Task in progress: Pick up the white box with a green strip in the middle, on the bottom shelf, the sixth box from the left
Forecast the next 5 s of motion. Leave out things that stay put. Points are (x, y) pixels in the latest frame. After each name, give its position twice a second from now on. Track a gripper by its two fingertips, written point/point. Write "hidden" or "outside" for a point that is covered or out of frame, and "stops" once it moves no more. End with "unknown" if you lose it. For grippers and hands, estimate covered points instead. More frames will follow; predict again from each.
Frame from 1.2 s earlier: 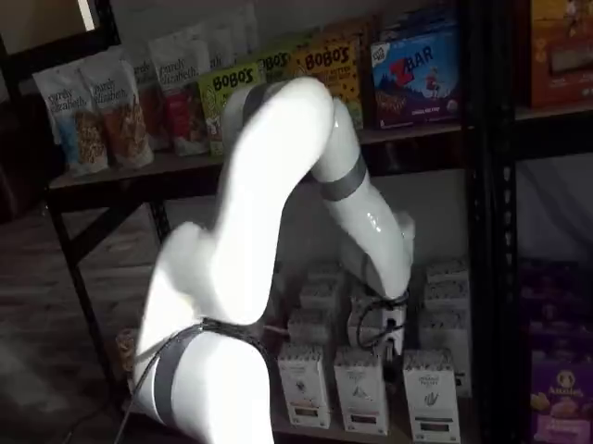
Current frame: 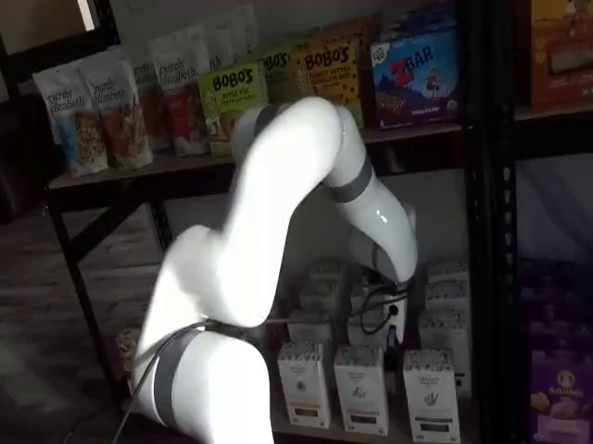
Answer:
white box with green strip: (432, 397) (432, 397) (432, 397) (432, 397) (432, 397) (432, 398) (427, 405) (419, 416) (417, 423) stops
gripper: (390, 367)/(393, 338) (396, 373)/(398, 345) (403, 378)/(405, 348) (411, 384)/(412, 354) (414, 387)/(415, 360) (415, 387)/(416, 363) (414, 386)/(414, 366) (402, 390)/(403, 369) (396, 400)/(397, 381) stops

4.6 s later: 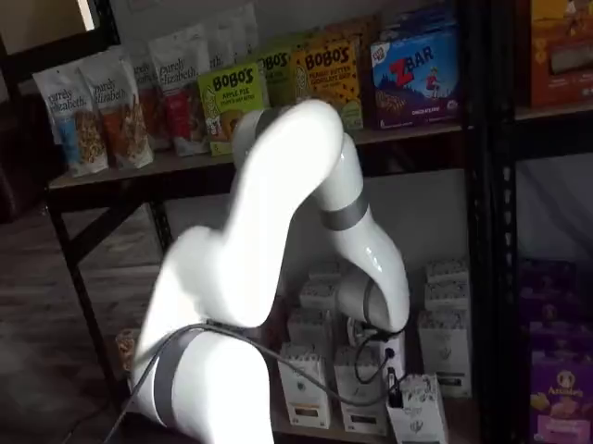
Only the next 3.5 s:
white box with green strip: (417, 425) (420, 424) (422, 420) (412, 409) (399, 392) (390, 375) (380, 353) (373, 327)
gripper: (396, 401)/(398, 383) (399, 400)/(400, 381) (400, 395)/(401, 377) (389, 381)/(391, 365) (374, 364)/(377, 348) (364, 344)/(367, 329) (353, 322)/(357, 308) (346, 290)/(350, 277)

